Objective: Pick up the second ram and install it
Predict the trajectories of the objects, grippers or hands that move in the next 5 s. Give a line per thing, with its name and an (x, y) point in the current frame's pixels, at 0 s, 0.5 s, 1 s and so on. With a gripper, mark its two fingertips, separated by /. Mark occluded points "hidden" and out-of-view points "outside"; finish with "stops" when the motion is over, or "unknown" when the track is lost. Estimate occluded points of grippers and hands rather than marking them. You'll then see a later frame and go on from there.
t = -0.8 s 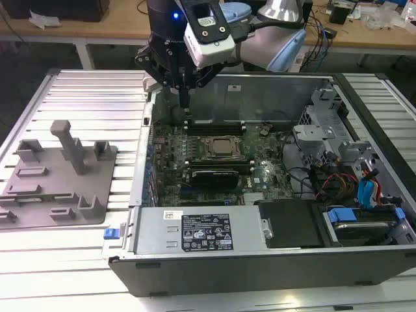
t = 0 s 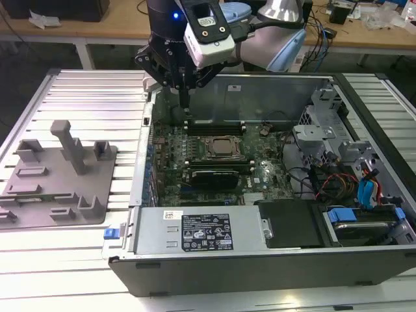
gripper: (182, 112)/(182, 112) (178, 112)/(178, 112) (169, 112)/(169, 112) (160, 112)/(160, 112) (150, 113)/(150, 113) (138, 113)/(138, 113) (123, 113)/(123, 113) (113, 114)/(113, 114) (104, 116)/(104, 116) (99, 118)/(99, 118) (93, 121)/(93, 121)

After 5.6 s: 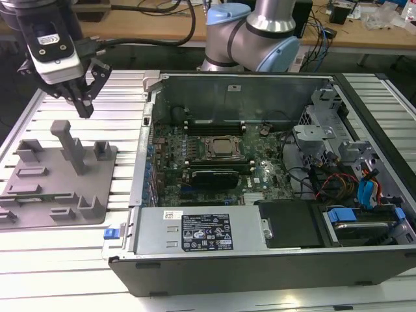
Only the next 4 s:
gripper: (81, 124)/(81, 124) (72, 125)/(72, 125) (62, 127)/(62, 127) (54, 131)/(54, 131) (42, 137)/(42, 137) (31, 143)/(31, 143) (25, 148)/(25, 148) (22, 152)/(22, 152) (14, 158)/(14, 158)

